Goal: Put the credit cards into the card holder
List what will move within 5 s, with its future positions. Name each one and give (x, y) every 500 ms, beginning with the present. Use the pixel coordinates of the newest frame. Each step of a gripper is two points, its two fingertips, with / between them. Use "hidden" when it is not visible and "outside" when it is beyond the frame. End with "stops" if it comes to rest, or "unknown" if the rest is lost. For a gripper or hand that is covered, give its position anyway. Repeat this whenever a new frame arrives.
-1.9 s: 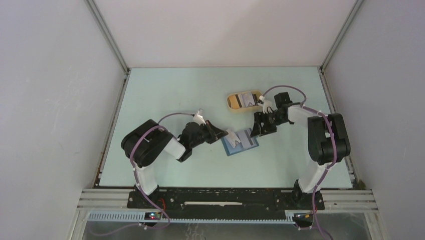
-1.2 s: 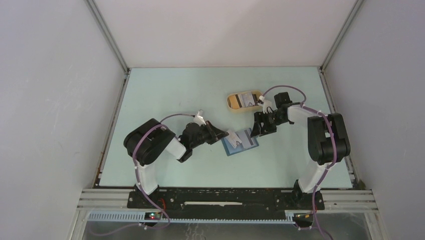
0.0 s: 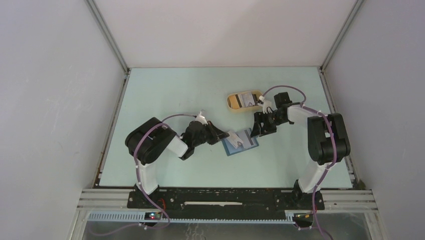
white credit card: (234, 139) (236, 139) (239, 139) (241, 139) (242, 139) (243, 140) (244, 140) (244, 140) hidden hidden hidden
robot's left gripper: (229, 134)/(229, 134) (231, 134)/(231, 134) (233, 136)/(233, 136) (235, 137)/(235, 137) (236, 137)/(236, 137) (237, 137)/(237, 137) stops
robot's right gripper: (251, 136)/(259, 135) (251, 136)/(258, 135) (251, 136)/(258, 135) (251, 136)/(258, 135) (251, 136)/(258, 135) (250, 137)/(258, 135) (251, 136)/(260, 134) (247, 131)/(253, 125) (232, 148)/(232, 148) (235, 145)/(235, 145) (238, 143)/(238, 143)

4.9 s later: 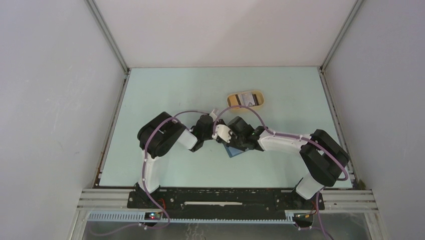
robot's left gripper: (238, 137)/(239, 136) (238, 137)/(240, 136) (237, 137)/(240, 135) (232, 138)/(235, 136) (222, 125)/(227, 129) (199, 122)/(213, 127) (215, 142)/(227, 144) (224, 145)/(235, 147) (225, 145)/(235, 147) (221, 136)/(232, 139) (204, 128)/(218, 132)
robot's right gripper: (237, 144)/(237, 144) (242, 140)/(242, 140) (246, 136)/(246, 136) (253, 129)/(254, 127) (254, 127)/(256, 122) (253, 131)/(256, 125) (253, 133)/(258, 127) (248, 139)/(253, 135) (249, 140)/(255, 137) (250, 138)/(255, 135) (257, 125)/(263, 118)

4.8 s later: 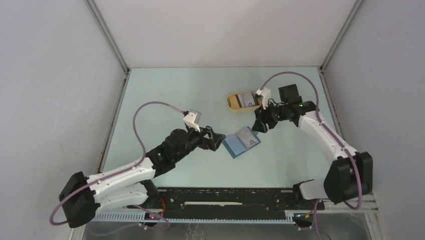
robot's left gripper: (209, 130)/(224, 135) (208, 142)/(219, 141) (216, 152)/(228, 149) (223, 149)/(233, 143) (226, 148)/(235, 142) (230, 144)/(237, 140) (235, 141)/(241, 137) (238, 137)/(243, 136) stops
robot's right gripper: (253, 129)/(258, 123) (251, 133)/(257, 125) (252, 141)/(258, 135) (252, 140)/(258, 136) (253, 141)/(257, 139) (253, 142)/(257, 140) (249, 144)/(253, 143) (252, 140)/(257, 138) (249, 136)/(254, 132) (250, 133)/(253, 131) (251, 133)/(253, 131)

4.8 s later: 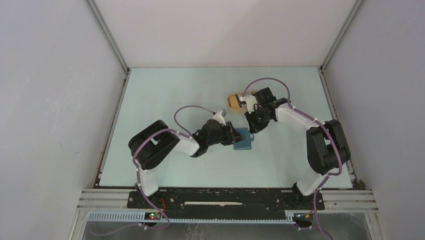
blue card holder: (242, 139) (242, 139) (242, 138) (242, 137) (242, 137) (245, 140) (248, 142) (251, 143) stops
robot's left gripper: (239, 138)/(244, 137) (239, 138)/(244, 137) (239, 137)/(243, 137) (228, 129)/(233, 129) (231, 122)/(238, 122) (233, 127)/(239, 127) (236, 139)/(241, 138) (240, 143)/(245, 142) (241, 142)/(245, 142) (237, 142)/(242, 142) (248, 135)/(251, 135)
robot's right gripper: (251, 132)/(253, 131) (251, 133)/(254, 131) (254, 133)/(254, 133) (255, 133)/(255, 133) (255, 131)/(255, 131) (255, 130)/(255, 130) (253, 131)/(254, 131) (257, 131)/(262, 128) (260, 134)/(262, 133) stops

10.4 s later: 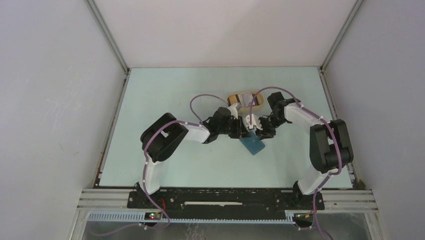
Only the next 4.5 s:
robot's right gripper: (259, 139)/(257, 135) (257, 137)/(256, 134) (257, 136)/(257, 136) (256, 136)/(256, 136) (255, 142)/(255, 142) stops

